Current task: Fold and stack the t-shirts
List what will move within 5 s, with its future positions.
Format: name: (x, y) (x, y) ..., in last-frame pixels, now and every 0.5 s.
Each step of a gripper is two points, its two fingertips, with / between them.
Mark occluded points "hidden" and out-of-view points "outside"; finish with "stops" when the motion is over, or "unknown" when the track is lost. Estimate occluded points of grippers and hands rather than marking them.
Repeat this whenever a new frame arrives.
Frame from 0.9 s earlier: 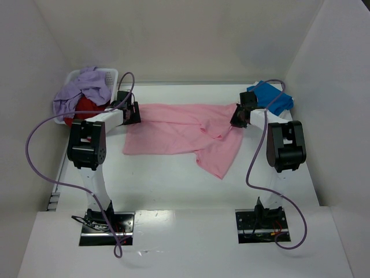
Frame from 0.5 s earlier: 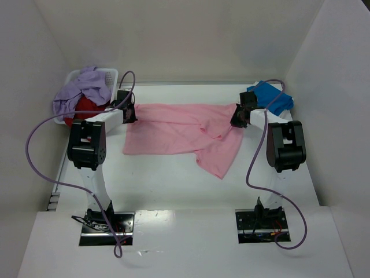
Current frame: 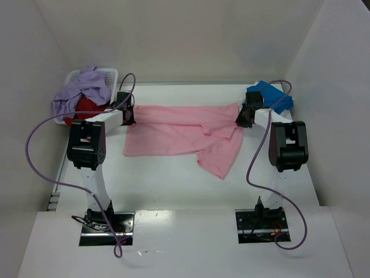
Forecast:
robot's left gripper: (128, 123)/(128, 123) (122, 124)/(132, 123) (131, 94)/(138, 93) (141, 112)/(141, 112) (135, 108)/(135, 108) (133, 103)/(133, 103) (116, 93)/(134, 92) (118, 127)/(136, 123) (121, 139)/(138, 133) (119, 146)/(136, 141) (118, 148)/(134, 144)
robot's right gripper: (239, 125)/(239, 125) (237, 122)/(241, 124) (239, 101)/(240, 101) (233, 114)/(233, 114) (228, 110)/(228, 110) (226, 106)/(226, 106) (223, 88)/(239, 93) (216, 136)/(233, 142) (220, 156)/(236, 163) (218, 154)/(231, 161) (221, 159)/(222, 160)

